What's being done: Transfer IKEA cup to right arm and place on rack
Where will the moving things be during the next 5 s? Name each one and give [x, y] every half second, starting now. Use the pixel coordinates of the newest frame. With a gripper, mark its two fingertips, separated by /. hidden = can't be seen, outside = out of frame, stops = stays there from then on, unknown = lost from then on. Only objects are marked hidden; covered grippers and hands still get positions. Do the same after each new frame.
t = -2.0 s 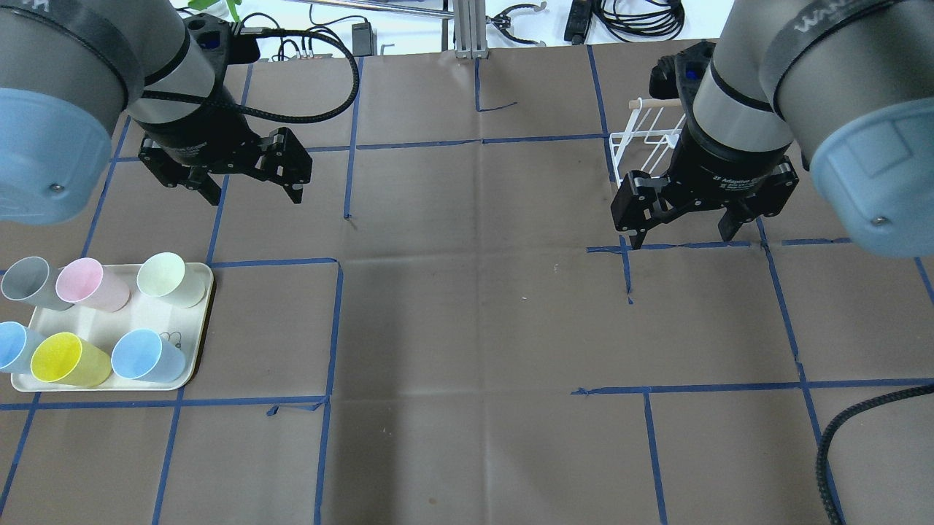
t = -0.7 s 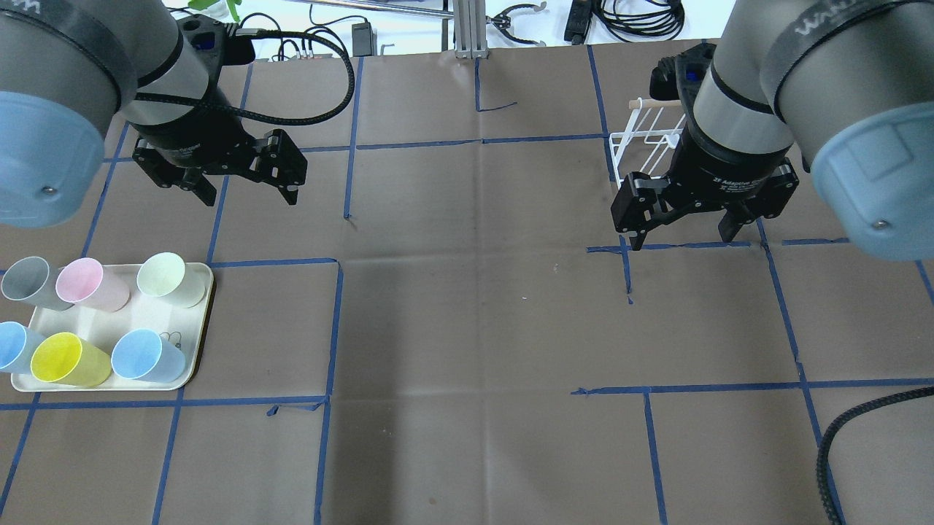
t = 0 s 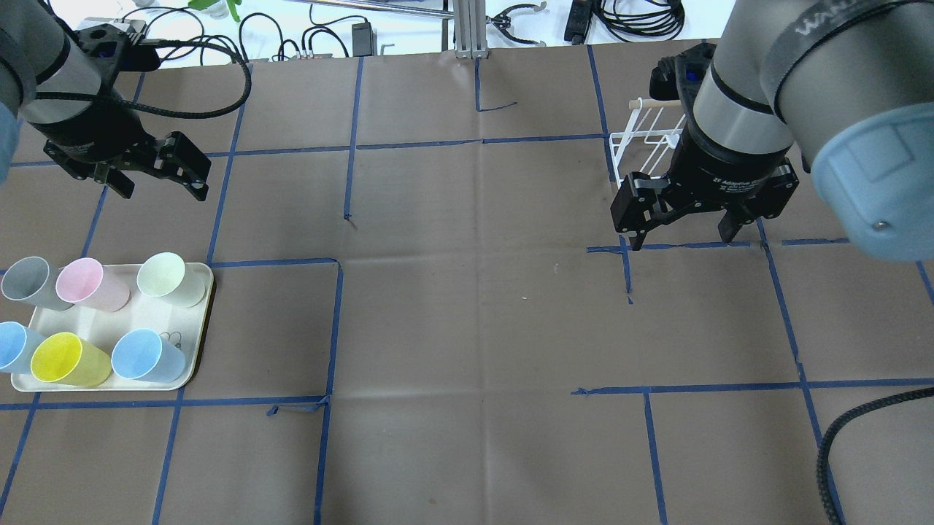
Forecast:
pale whitish-green cup: [171, 280] [171, 280] [171, 280] [171, 280] [171, 280] [168, 279] [148, 272] [128, 265] [111, 257] [149, 207] [188, 158]
robot's left gripper: [135, 194]/[203, 196] [134, 222]/[197, 223] [143, 243]/[200, 243] [149, 273]/[203, 270] [165, 278]/[217, 273] [168, 281]/[217, 277] [185, 288]/[206, 286] [179, 286]/[181, 286] [129, 249]/[132, 249] [104, 183]/[107, 183] [177, 147]/[179, 147]

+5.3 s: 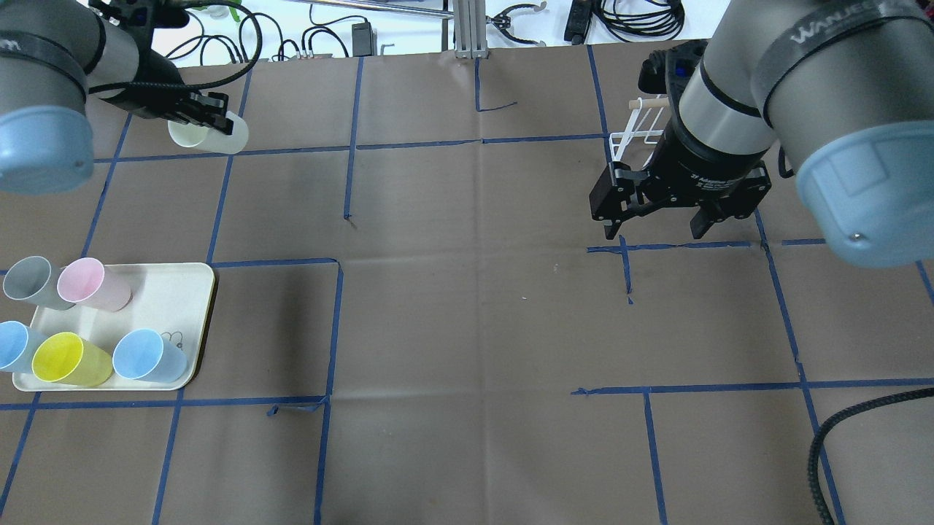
pale whitish-green cup: [209, 131] [303, 100] [383, 117] [413, 132] [425, 144] [437, 156] [442, 161] stops
robot's left gripper: [229, 128]/[231, 128] [320, 105]/[322, 106] [405, 137]/[406, 138] [422, 164]/[424, 166] [440, 175]/[442, 176] [453, 180]/[455, 181] stops
robot's right gripper: [611, 233]/[689, 233] [561, 216]/[623, 238] [515, 192]/[558, 238] [493, 159]/[519, 219] [493, 149]/[513, 213] [491, 143]/[511, 205] [492, 150]/[508, 208] [492, 152]/[503, 211] [476, 144]/[488, 202] [465, 132]/[478, 190] [455, 133]/[469, 191]

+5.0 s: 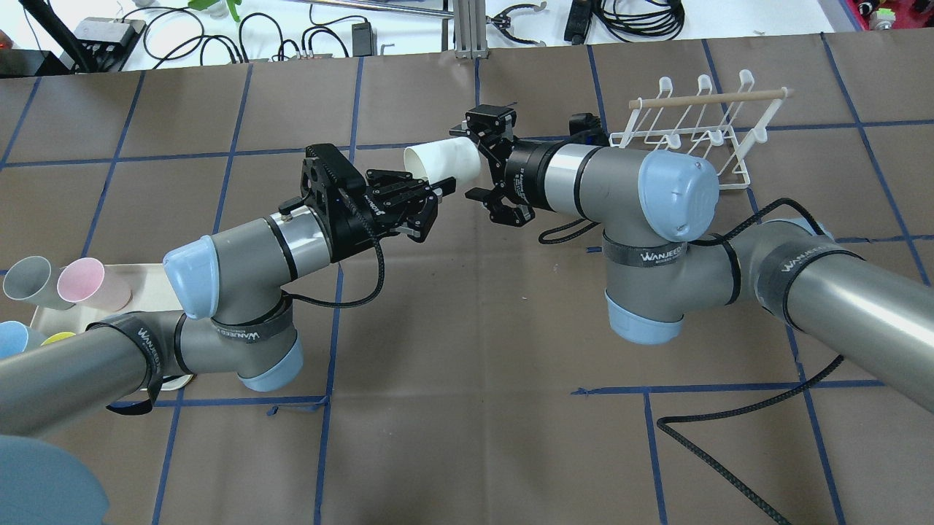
pale whitish-green cup: [442, 162] [442, 163] [442, 164] [442, 166] [441, 168] [441, 166] [475, 147] [536, 116] [597, 86] [648, 53] [679, 36]
robot's left gripper: [454, 181]/[455, 182] [454, 181]/[456, 183] [454, 181]/[456, 182] [454, 181]/[456, 183] [450, 178]/[458, 184] [423, 165]/[459, 194] [355, 155]/[395, 180] [321, 132]/[363, 145] [320, 101]/[368, 100] [284, 116]/[343, 107] [223, 169]/[294, 161]
robot's right gripper: [456, 133]/[469, 191] [448, 133]/[462, 190] [443, 135]/[458, 190] [444, 142]/[455, 183] [442, 142]/[453, 183] [442, 141]/[453, 182] [465, 120]/[479, 160] [535, 86]/[558, 115] [587, 47]/[621, 61] [642, 4]/[684, 6] [671, 4]/[712, 3]

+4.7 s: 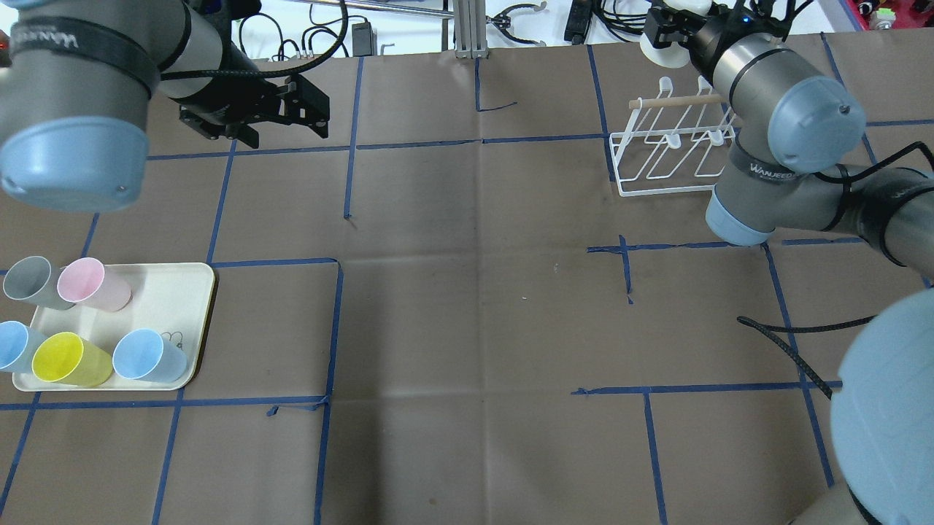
pale whitish-green cup: [668, 39] [682, 37] [679, 50] [673, 61] [668, 70] [663, 83] [657, 102] stops
robot's left gripper: [260, 142]/[323, 132] [208, 175]/[282, 168] [201, 189]/[276, 182] [177, 230]/[248, 225] [91, 279]/[158, 276] [85, 309]/[150, 309] [99, 323]/[159, 328] [119, 344]/[176, 349] [135, 351]/[189, 356] [136, 358]/[187, 361] [148, 365]/[179, 366]
robot's right gripper: [657, 4]/[699, 4] [673, 5]/[713, 4] [666, 24]/[705, 22] [661, 36]/[700, 34] [657, 47]/[695, 46] [653, 53]/[691, 51] [647, 55]/[699, 53] [649, 41]/[703, 40] outside outside outside

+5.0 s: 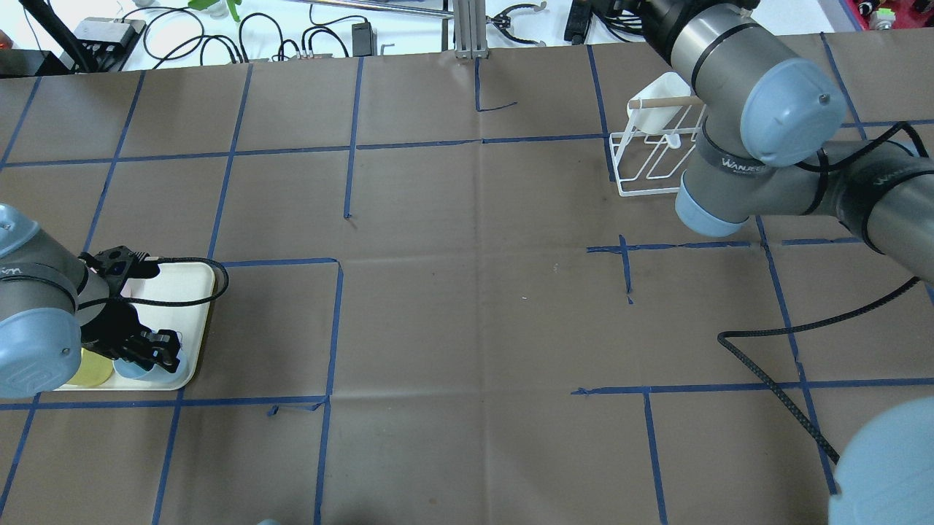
light blue cup: [149, 357] [127, 356] [88, 308] [76, 203] [117, 111] [211, 59] [299, 59] [368, 80] [420, 92] [427, 98] [433, 105]
robot's left gripper: [147, 364]/[180, 366] [145, 363]/[146, 363] [107, 313]/[109, 313] [72, 204]/[74, 204] [119, 115]/[121, 116] [215, 60]/[216, 61] [312, 78]/[313, 80] [373, 103]/[374, 104] [431, 116]/[432, 117] [448, 120]/[449, 121] [445, 128]/[446, 128]
robot's right gripper: outside outside/[624, 5] [546, 17]/[582, 62] [526, 66]/[551, 120] [518, 72]/[533, 130] [520, 80]/[527, 140] [517, 90]/[524, 148] [518, 95]/[525, 152] [511, 97]/[518, 154] [498, 91]/[506, 148] [490, 73]/[496, 132]

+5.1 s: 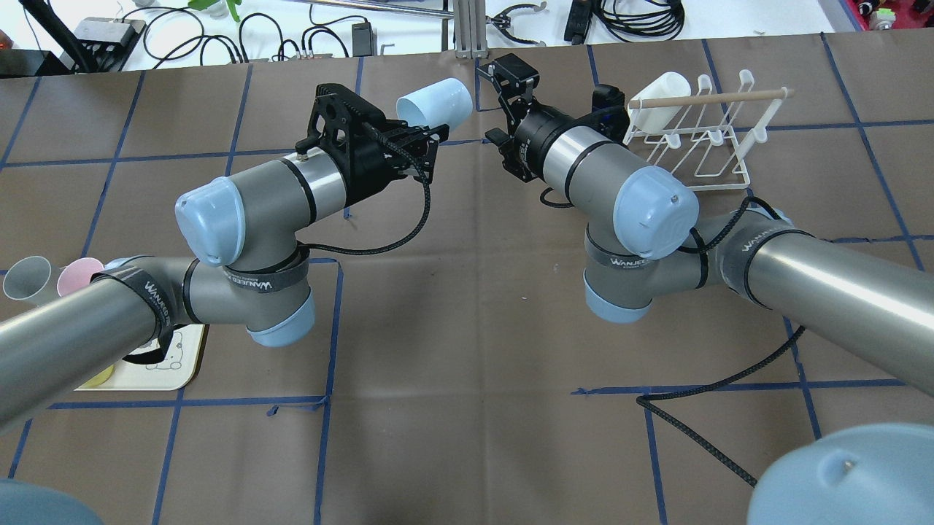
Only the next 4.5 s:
light blue cup: [435, 106] [436, 109] [436, 109] [435, 109] [435, 109] [435, 110] [437, 110] [441, 110] [472, 94] [528, 69]
robot's left gripper: [446, 129]/[447, 130] [447, 131]/[449, 131] [447, 131]/[449, 132] [447, 130]/[449, 131] [447, 130]/[449, 131] [447, 129]/[449, 130] [436, 121]/[454, 132] [397, 113]/[444, 139] [324, 118]/[373, 135] [288, 110]/[340, 117]
robot's right gripper: [485, 71]/[491, 130] [464, 74]/[471, 131] [458, 73]/[465, 130] [445, 76]/[453, 133] [440, 78]/[447, 134] [436, 85]/[442, 127] [436, 85]/[442, 126] [438, 82]/[445, 123] [470, 62]/[480, 100] [522, 39]/[544, 67]

